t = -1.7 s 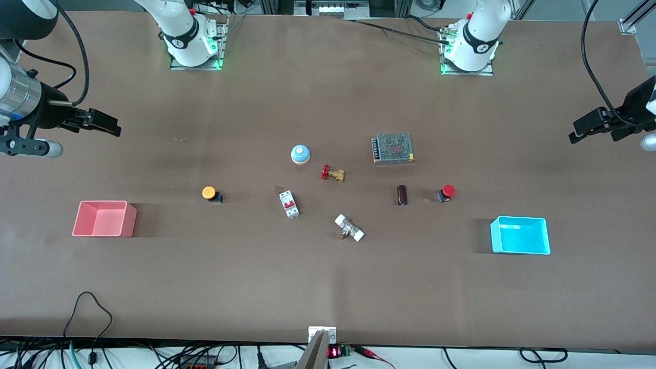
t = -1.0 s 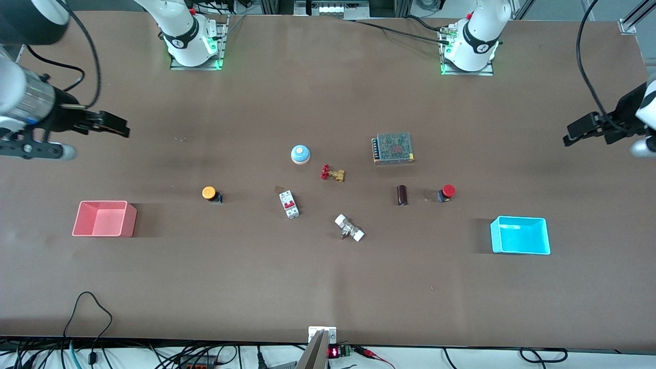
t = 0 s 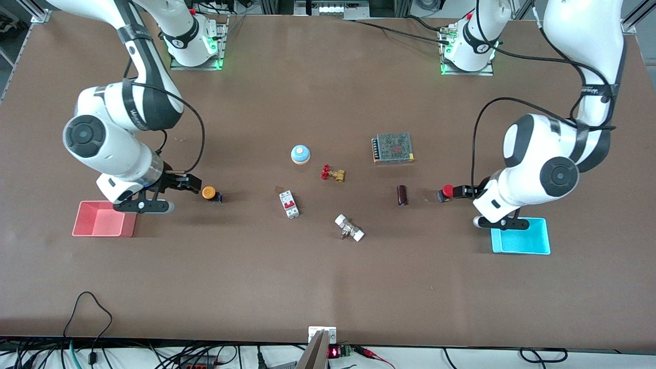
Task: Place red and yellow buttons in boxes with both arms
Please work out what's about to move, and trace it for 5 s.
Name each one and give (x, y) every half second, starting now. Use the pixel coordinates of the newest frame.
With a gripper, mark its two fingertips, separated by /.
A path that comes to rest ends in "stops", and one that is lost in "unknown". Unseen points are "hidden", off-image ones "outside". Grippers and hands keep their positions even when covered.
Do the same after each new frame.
yellow push button: (212, 195) (212, 195) (212, 195) (212, 195) (212, 195) (212, 195) (212, 195) (212, 195) (200, 194) (180, 192) (137, 195)
red push button: (446, 193) (446, 193) (446, 193) (446, 193) (446, 193) (480, 197) (522, 203) (544, 217) (544, 225) (529, 231) (525, 231)
robot's left gripper: (457, 195)/(487, 197) (446, 199)/(474, 197) (434, 194)/(460, 191) (432, 191)/(456, 188) (437, 190)/(448, 188) (445, 195)/(455, 194) (510, 200)/(522, 199) (537, 211)/(549, 211) (532, 222)/(543, 223) (522, 225)/(532, 225) (512, 224)/(522, 224)
robot's right gripper: (163, 190)/(195, 190) (175, 191)/(205, 190) (184, 192)/(212, 192) (188, 197)/(216, 196) (191, 198)/(218, 197) (196, 198)/(219, 196) (202, 198)/(215, 198) (203, 198)/(215, 198) (200, 201)/(212, 201) (166, 195)/(180, 194) (96, 186)/(112, 183)

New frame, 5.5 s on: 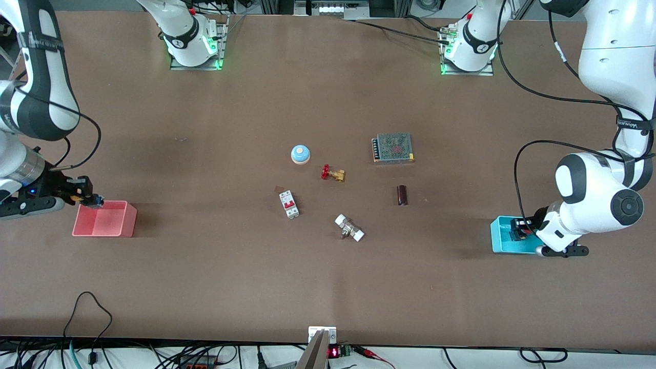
yellow push button: (92, 199) (96, 213) (103, 219) stops
robot's left gripper: (513, 227)/(523, 227) (511, 226)/(520, 226) (507, 228)/(527, 227) (515, 234)/(543, 233) (531, 218)/(564, 218) (559, 171)/(596, 169) (559, 156)/(596, 151) (564, 159)/(602, 155) (567, 155)/(605, 151) (568, 150)/(607, 147) (568, 149)/(607, 146)
robot's right gripper: (75, 202)/(91, 199) (79, 217)/(94, 215) (90, 224)/(104, 222) (95, 225)/(109, 223) (99, 225)/(112, 223) (99, 224)/(113, 222) (93, 224)/(118, 221) (78, 222)/(109, 218) (67, 189)/(103, 183) (110, 165)/(147, 163) (106, 157)/(142, 156)

